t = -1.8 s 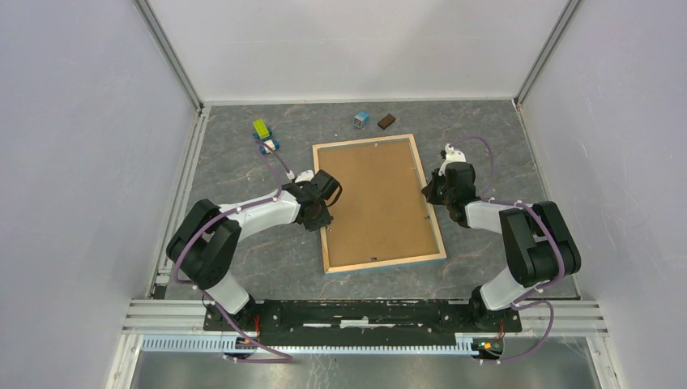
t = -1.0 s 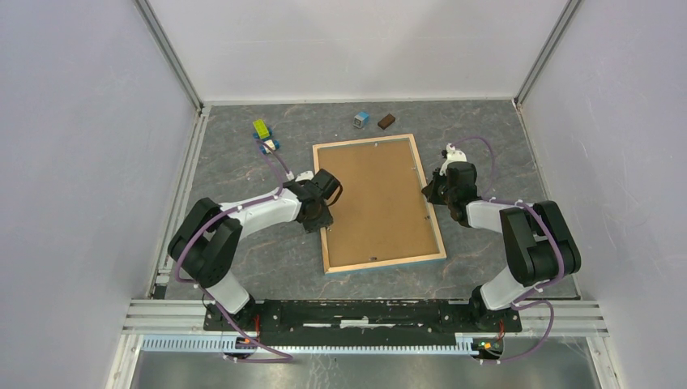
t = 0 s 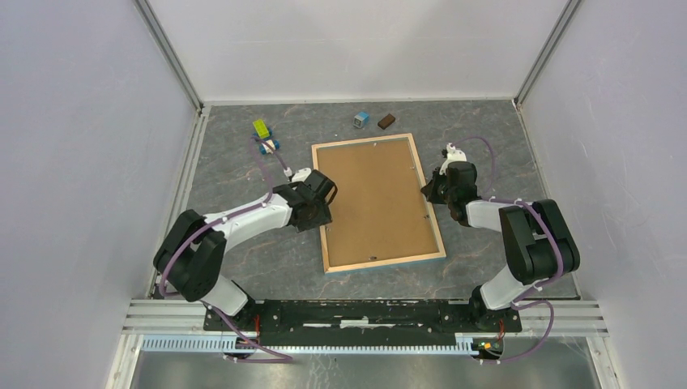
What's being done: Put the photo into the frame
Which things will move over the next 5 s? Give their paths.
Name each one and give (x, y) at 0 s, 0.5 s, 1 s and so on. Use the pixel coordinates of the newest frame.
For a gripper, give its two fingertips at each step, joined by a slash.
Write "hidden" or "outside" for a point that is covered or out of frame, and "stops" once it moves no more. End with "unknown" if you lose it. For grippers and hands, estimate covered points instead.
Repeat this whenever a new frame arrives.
picture frame with blue border: (374, 201) (392, 195) (403, 192) (398, 200) stops
small blue block: (361, 119) (365, 111) (371, 105) stops
robot's left gripper: (309, 226)/(326, 221) (301, 232)/(329, 223) (311, 251)/(335, 242) (325, 251)/(349, 240) (322, 242)/(346, 231) (329, 238)/(351, 227) (317, 239)/(341, 229) (323, 232)/(346, 221) (318, 213)/(340, 200) (317, 207)/(340, 196) (312, 221)/(335, 210)
robot's right gripper: (427, 190)/(427, 190) (439, 197)/(439, 197) (449, 218)/(449, 218) (436, 228)/(442, 233) (431, 218)/(459, 221) (412, 150)/(440, 150) (419, 146)/(444, 144) (422, 152)/(440, 150) (443, 161)/(447, 161) (445, 189)/(445, 189) (441, 166)/(468, 169)

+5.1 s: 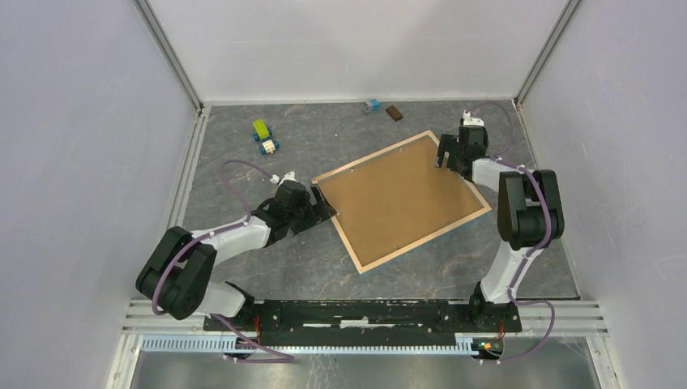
picture frame with blue border: (398, 197) (394, 198) (382, 186) (382, 186) (382, 184) (382, 184) (382, 184) (381, 184) (380, 184) (382, 185) (398, 196)
robot's left gripper: (312, 223)/(335, 212) (311, 221)/(335, 211) (304, 211)/(329, 201) (302, 186)/(320, 179) (305, 183)/(323, 176) (307, 178)/(319, 173) (309, 176)/(314, 174) (300, 177)/(315, 171) (297, 188)/(314, 180) (309, 199)/(330, 188) (339, 234)/(361, 228)
robot's right gripper: (443, 161)/(469, 164) (451, 165)/(455, 166) (451, 173)/(451, 173) (451, 173)/(451, 173) (451, 171)/(451, 171) (451, 171)/(451, 171) (451, 171)/(451, 171) (450, 170)/(450, 170) (449, 170)/(449, 170) (442, 170)/(453, 171) (437, 173)/(461, 173)

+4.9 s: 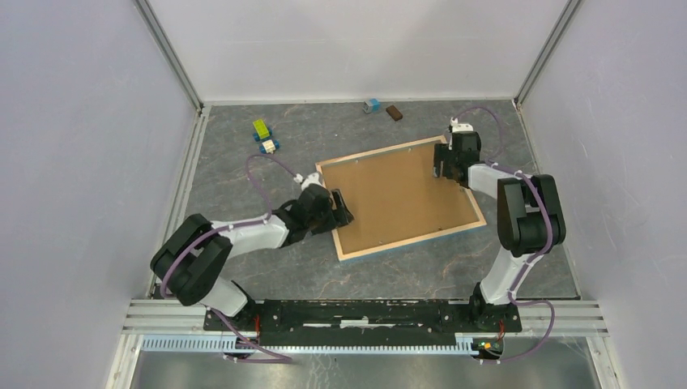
picture frame with blue border: (396, 196) (413, 203) (413, 203) (412, 203) (406, 208) (406, 220) (405, 220) (405, 219) (404, 213) (410, 202) (431, 191)
robot's left gripper: (332, 226)/(353, 219) (343, 250)/(365, 245) (321, 254)/(345, 252) (327, 253)/(351, 254) (331, 251)/(353, 255) (359, 235)/(382, 243) (380, 271)/(390, 306) (418, 286)/(418, 312) (422, 273)/(424, 283) (416, 262)/(418, 267) (400, 224)/(406, 231)
robot's right gripper: (437, 170)/(460, 170) (442, 200)/(469, 198) (451, 225)/(470, 237) (449, 236)/(456, 243) (456, 232)/(456, 232) (465, 222)/(465, 222) (466, 220)/(466, 220) (465, 220)/(465, 220) (465, 214)/(465, 214) (463, 170)/(492, 179) (505, 141)/(547, 150)

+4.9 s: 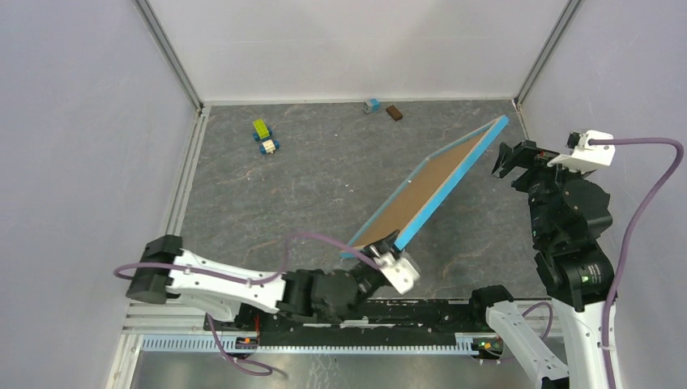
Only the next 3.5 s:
picture frame with blue border: (428, 190) (440, 194) (452, 199) (455, 201) (455, 207) stops
robot's left gripper: (403, 234)/(409, 241) (380, 199)/(385, 202) (383, 200)/(386, 197) (389, 208)/(391, 205) (379, 223)/(386, 214) (341, 223)/(363, 207) (273, 147)/(297, 143) (218, 147)/(240, 150)
robot's right gripper: (504, 141)/(546, 150) (498, 147)/(539, 155) (498, 150)/(539, 157) (497, 155)/(539, 161) (494, 156)/(535, 162) (504, 156)/(548, 161) (493, 155)/(537, 154) (507, 162)/(553, 157)

